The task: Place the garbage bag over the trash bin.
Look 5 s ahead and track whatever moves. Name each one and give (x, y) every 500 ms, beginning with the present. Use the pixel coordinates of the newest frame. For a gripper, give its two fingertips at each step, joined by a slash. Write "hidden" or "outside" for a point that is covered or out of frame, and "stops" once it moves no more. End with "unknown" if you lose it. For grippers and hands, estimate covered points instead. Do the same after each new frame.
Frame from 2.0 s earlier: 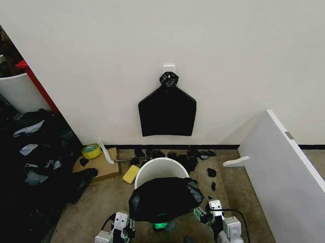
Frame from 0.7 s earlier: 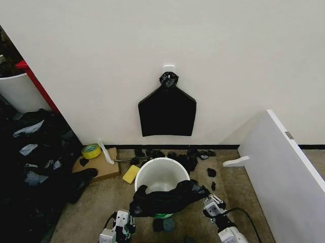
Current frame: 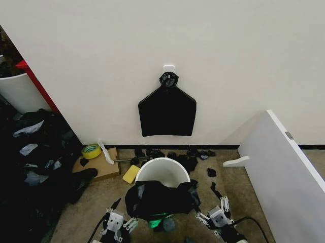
black garbage bag: (162, 200) (162, 200) (162, 200) (163, 199) (163, 200) (164, 200) (165, 199) (161, 198) (155, 196) (161, 186) (166, 179)
pale green trash bin: (162, 188) (162, 188) (162, 188) (162, 188) (162, 188) (162, 188) (162, 188) (161, 187) (161, 186) (171, 182) (180, 180)
robot's left gripper: (121, 201)/(138, 207) (113, 204)/(136, 211) (116, 208)/(139, 212) (120, 193)/(139, 204) (124, 196)/(131, 220) (102, 153)/(118, 163) (95, 148)/(114, 145) (95, 151)/(114, 148) (94, 153)/(114, 149) (97, 153)/(116, 149) (98, 153)/(118, 150)
robot's right gripper: (209, 190)/(194, 201) (209, 184)/(189, 197) (202, 182)/(182, 194) (195, 184)/(176, 196) (192, 187)/(174, 199) (190, 163)/(172, 174) (180, 155)/(168, 168) (173, 157)/(168, 164) (173, 164)/(172, 164) (195, 170)/(194, 170) (203, 178)/(203, 178)

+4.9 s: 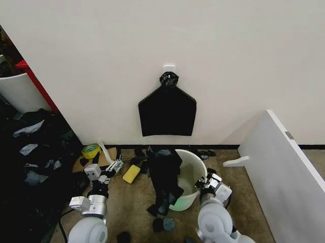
black garbage bag: (165, 178) (168, 180) (169, 180) (170, 179) (171, 178) (171, 178) (171, 178) (171, 176) (172, 171) (173, 167) (177, 166)
pale green trash bin: (179, 180) (182, 180) (183, 180) (183, 180) (183, 180) (183, 180) (183, 180) (181, 179) (176, 178) (171, 180) (173, 184)
robot's left gripper: (99, 153)/(119, 149) (99, 154)/(118, 150) (102, 155)/(121, 152) (112, 160)/(131, 157) (127, 164)/(146, 161) (146, 178)/(164, 176) (150, 170)/(168, 169) (157, 170)/(166, 170) (154, 168)/(155, 168) (146, 168)/(147, 168) (148, 165)/(150, 165)
robot's right gripper: (203, 178)/(202, 178) (209, 177)/(204, 174) (185, 173)/(169, 172) (184, 173)/(177, 173) (183, 171)/(183, 171) (186, 170)/(186, 170) (185, 171)/(185, 171) (185, 170)/(185, 170) (190, 166)/(190, 166) (203, 161)/(203, 161) (211, 164)/(211, 164)

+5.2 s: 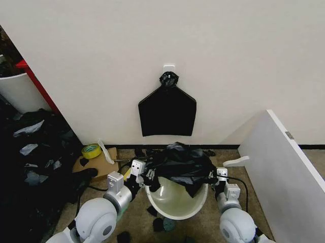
black garbage bag: (179, 166) (179, 160) (175, 159) (172, 158) (172, 157) (171, 154) (170, 152) (171, 150) (171, 149) stops
pale green trash bin: (177, 186) (175, 176) (169, 171) (164, 166) (166, 162) (165, 159) (165, 156) (165, 155) (165, 154) stops
robot's left gripper: (155, 164)/(156, 164) (157, 149)/(158, 150) (153, 141)/(154, 141) (146, 136)/(146, 136) (148, 137)/(149, 137) (148, 138)/(149, 138) (146, 136)/(146, 136) (144, 136)/(145, 137) (144, 135)/(145, 135) (142, 132)/(143, 132) (143, 132)/(144, 132)
robot's right gripper: (212, 165)/(212, 165) (209, 174)/(209, 174) (200, 188)/(200, 188) (196, 189)/(196, 189) (202, 180)/(192, 184) (217, 161)/(200, 174) (217, 158)/(199, 165) (218, 148)/(200, 154) (221, 141)/(208, 144) (194, 165)/(175, 182) (188, 171)/(175, 184)

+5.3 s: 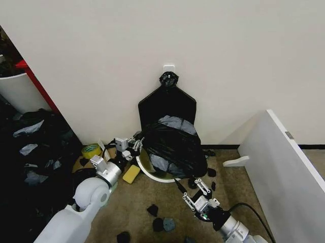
black garbage bag: (173, 147) (176, 147) (177, 148) (176, 150) (177, 152) (178, 148) (181, 151) (185, 150) (179, 150) (171, 156) (176, 164)
pale green trash bin: (167, 153) (170, 153) (171, 154) (172, 153) (174, 153) (177, 150) (181, 152) (185, 151) (179, 152) (171, 159) (175, 167)
robot's left gripper: (144, 132)/(145, 133) (146, 132)/(147, 133) (147, 132)/(148, 132) (148, 131)/(149, 131) (151, 132)/(152, 133) (150, 130)/(151, 130) (158, 139)/(159, 139) (157, 136)/(157, 136) (150, 133)/(151, 134) (147, 137)/(148, 138) (154, 145)/(155, 146)
robot's right gripper: (183, 173)/(176, 181) (185, 173)/(178, 181) (185, 175)/(183, 176) (171, 187)/(171, 187) (173, 186)/(173, 187) (178, 180)/(178, 180) (175, 185)/(175, 185) (189, 177)/(189, 177) (192, 179)/(190, 184) (211, 163)/(203, 180) (206, 142)/(188, 159)

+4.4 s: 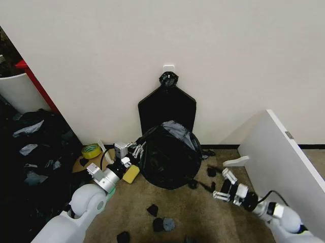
black garbage bag: (170, 154) (175, 163) (178, 166) (179, 165) (180, 165) (180, 165) (181, 169) (181, 174) (175, 175) (174, 174) (177, 170)
pale green trash bin: (170, 157) (174, 166) (177, 169) (178, 169) (179, 169) (179, 170) (180, 172) (180, 176) (174, 175) (174, 175) (177, 172)
robot's left gripper: (147, 136)/(148, 136) (154, 145)/(155, 145) (156, 145)/(157, 146) (156, 145)/(157, 145) (157, 145)/(158, 146) (157, 145)/(158, 145) (157, 147)/(158, 148) (160, 152)/(161, 153) (154, 148)/(154, 149) (153, 145)/(154, 146) (155, 147)/(156, 147)
robot's right gripper: (207, 171)/(200, 185) (209, 142)/(190, 159) (203, 144)/(192, 153) (201, 144)/(191, 153) (204, 143)/(193, 152) (204, 143)/(194, 151) (202, 143)/(202, 143) (209, 140)/(209, 140) (205, 152)/(205, 152) (219, 137)/(213, 142) (245, 124)/(224, 126)

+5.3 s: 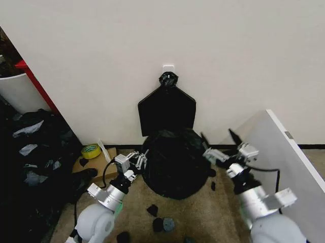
black garbage bag: (175, 163) (167, 165) (173, 167) (175, 170) (178, 174) (180, 177) (182, 178) (185, 180) stops
pale green trash bin: (175, 165) (167, 167) (172, 169) (174, 171) (176, 174) (179, 177) (181, 177) (184, 179) stops
robot's left gripper: (147, 143)/(148, 143) (140, 149)/(142, 149) (146, 151)/(147, 151) (152, 156)/(154, 156) (154, 159)/(155, 159) (154, 159)/(155, 160) (156, 157)/(157, 158) (160, 162)/(161, 163) stops
robot's right gripper: (226, 131)/(202, 135) (205, 153)/(193, 156) (180, 167)/(178, 168) (183, 161)/(183, 161) (175, 158)/(175, 158) (180, 159)/(180, 159) (166, 171)/(166, 172) (174, 167)/(174, 167) (170, 167)/(170, 167) (176, 178)/(176, 178) (169, 171)/(169, 171)

